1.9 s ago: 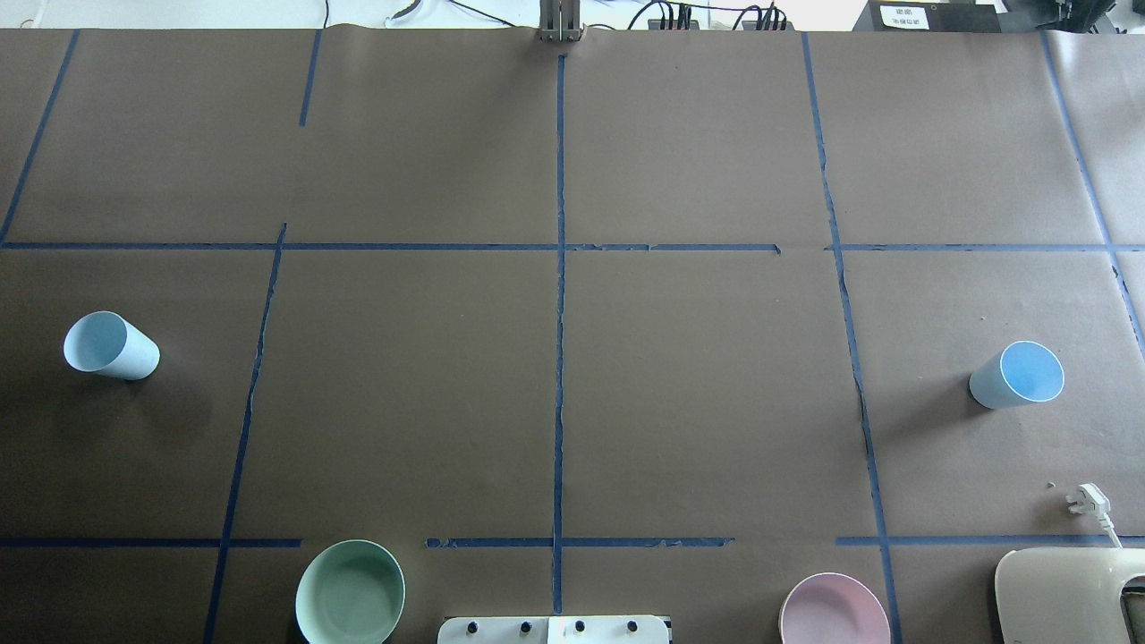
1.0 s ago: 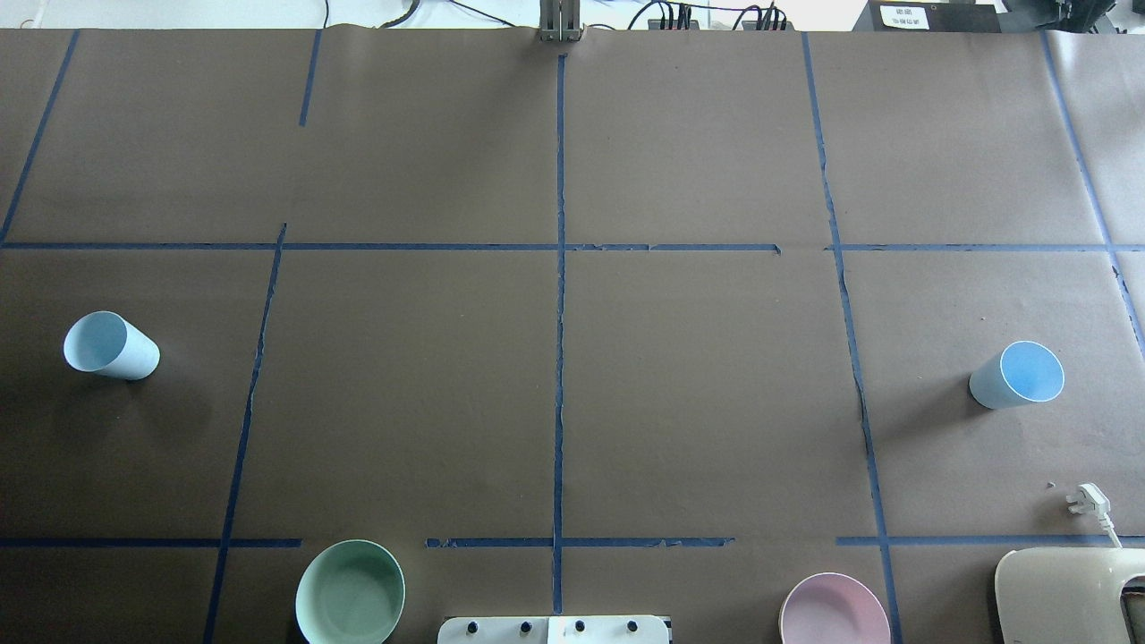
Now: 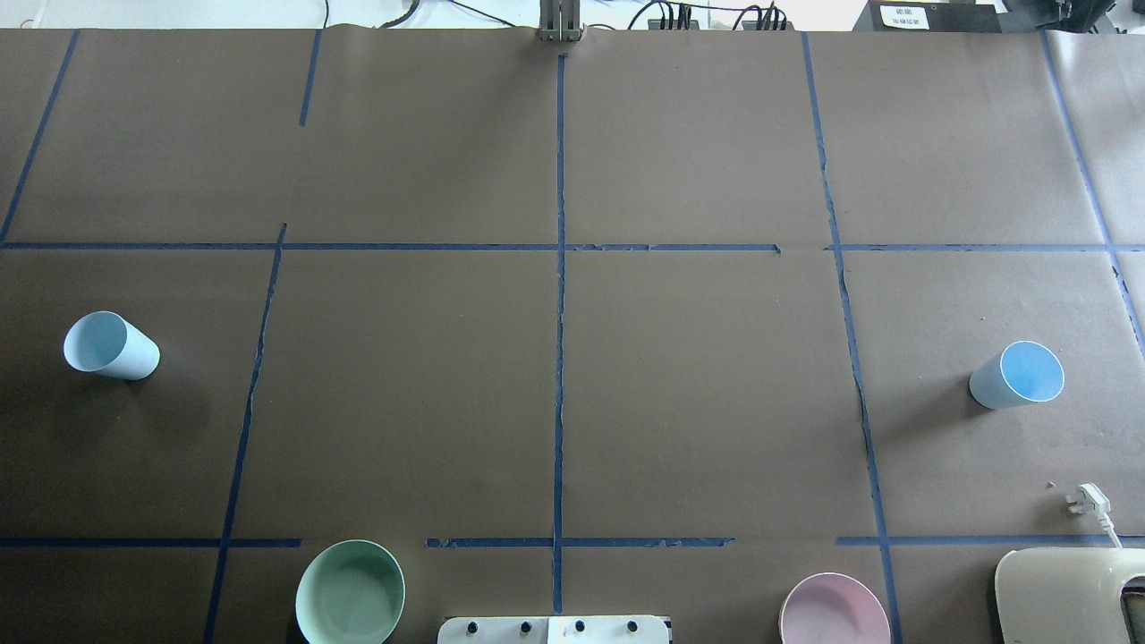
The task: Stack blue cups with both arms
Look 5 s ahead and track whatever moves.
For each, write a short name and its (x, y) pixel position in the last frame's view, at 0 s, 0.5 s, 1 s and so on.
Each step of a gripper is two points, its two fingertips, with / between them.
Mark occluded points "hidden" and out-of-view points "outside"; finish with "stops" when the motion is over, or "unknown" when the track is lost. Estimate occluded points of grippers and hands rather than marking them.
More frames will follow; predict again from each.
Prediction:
pale blue cup: (111, 345) (111, 345) (111, 345) (111, 345) (111, 345) (113, 344) (115, 343) (129, 342) (325, 346) (486, 352) (549, 357)
robot's left gripper: outside outside outside outside outside/(63, 317) (32, 344)/(97, 341) (59, 353)/(100, 351) (98, 344)/(100, 344) (282, 334)/(284, 334) (470, 366)/(473, 366) (532, 366)/(534, 366)

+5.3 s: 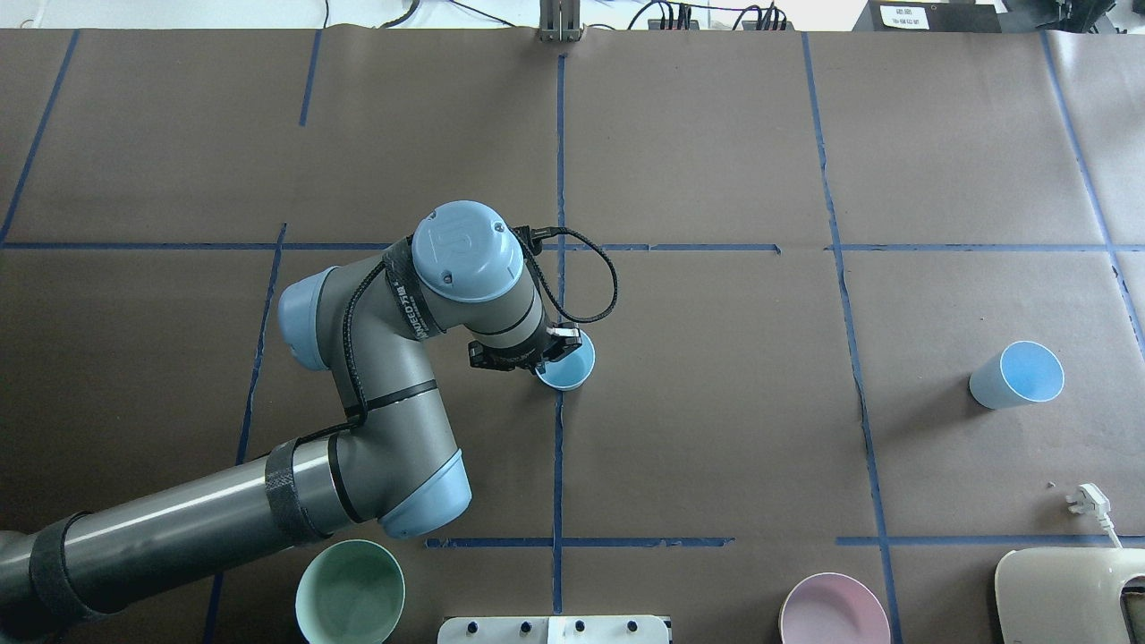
blue cup: (1018, 374) (1018, 374) (1018, 374) (1018, 374) (1018, 374) (1018, 374) (1011, 369) (928, 298) (814, 290) (693, 302) (574, 313)
robot's left gripper: (538, 367)/(540, 366) (532, 365)/(552, 361) (479, 360)/(546, 346) (460, 362)/(531, 347) (460, 362)/(530, 347) (461, 363)/(531, 348) (461, 362)/(532, 346) (418, 369)/(489, 359) (379, 378)/(448, 372) (362, 383)/(430, 379) (361, 383)/(429, 379)
robot's right gripper: outside outside (1103, 293)/outside (1038, 335)/(1093, 333) (1025, 355)/(1080, 354) (1023, 369)/(1064, 367) (1035, 369)/(1037, 369) (963, 309)/(965, 309) (792, 255)/(795, 256) (648, 294)/(651, 295) (606, 322)/(608, 323)

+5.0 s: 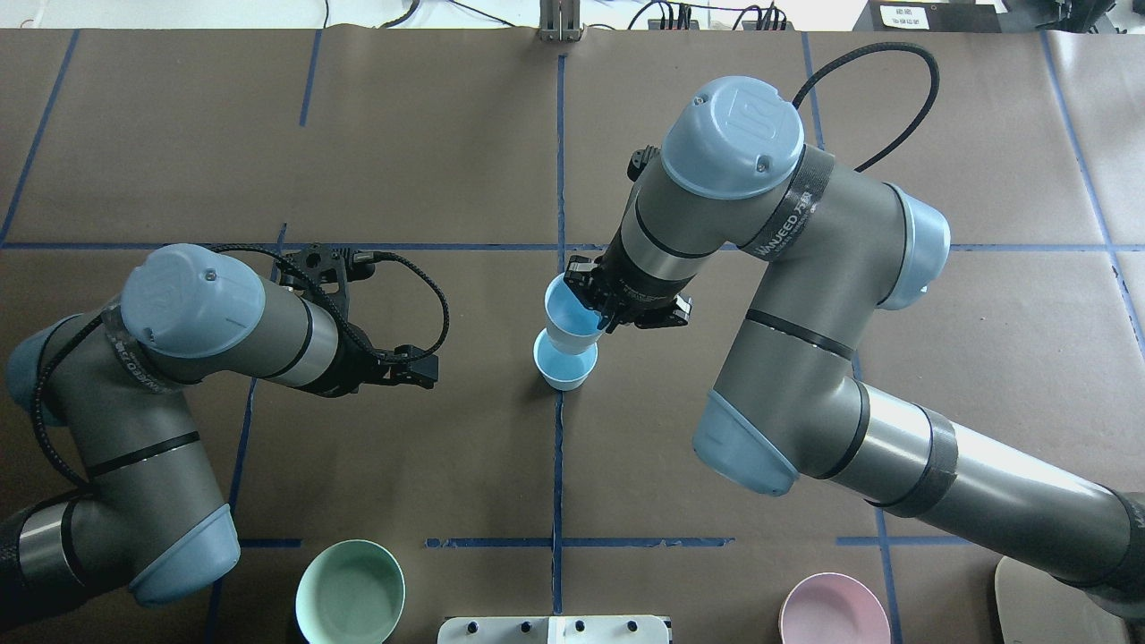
blue cup: (574, 313) (571, 325) (569, 337) (567, 346) stops
robot's left gripper: (361, 383)/(429, 379) (361, 384)/(429, 379) (361, 384)/(429, 380) (361, 384)/(429, 380) (311, 360)/(379, 365) (91, 291)/(154, 314) outside outside outside outside outside
robot's right gripper: (606, 322)/(608, 323) (601, 335)/(603, 336) (598, 346)/(600, 347) (589, 341)/(609, 348) (625, 300)/(695, 320) (807, 269)/(879, 273) (1034, 257)/(1103, 248) outside outside outside outside

